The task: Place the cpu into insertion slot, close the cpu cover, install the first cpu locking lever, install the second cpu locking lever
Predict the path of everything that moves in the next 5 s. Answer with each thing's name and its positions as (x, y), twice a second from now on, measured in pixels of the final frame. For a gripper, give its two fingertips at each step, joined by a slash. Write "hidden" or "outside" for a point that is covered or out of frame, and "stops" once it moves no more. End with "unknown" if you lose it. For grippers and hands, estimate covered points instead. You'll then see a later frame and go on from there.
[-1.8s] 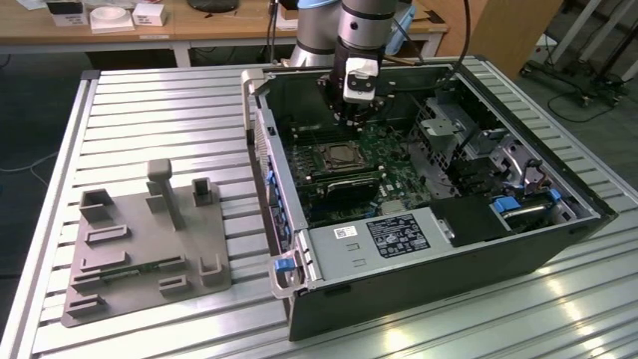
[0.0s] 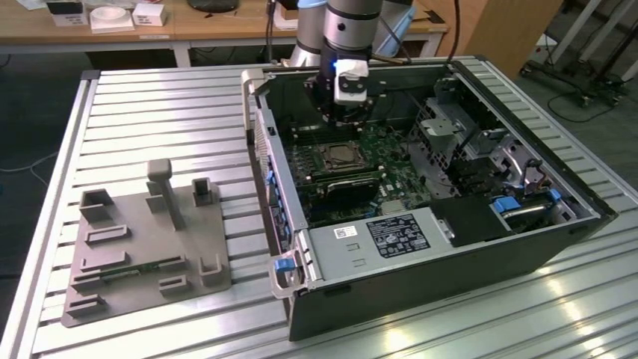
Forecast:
gripper: (332, 136)/(332, 136) (322, 137)/(322, 137) (314, 138)/(314, 138) (313, 138)/(313, 138) (309, 139)/(309, 138) stops

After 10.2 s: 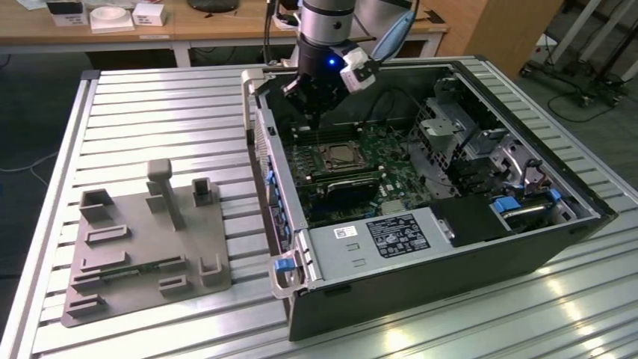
metal cpu locking lever: (317, 134) (318, 133) (319, 133) (320, 133) (321, 133) (322, 133) (325, 133) (328, 134) stops
gripper: (314, 129)/(314, 129) (315, 129)/(315, 129) (317, 129)/(317, 129) (320, 128)/(320, 128) (323, 128)/(323, 128) (323, 128)/(323, 128) (324, 127)/(324, 127) (325, 126)/(325, 126) (329, 126)/(329, 126) stops

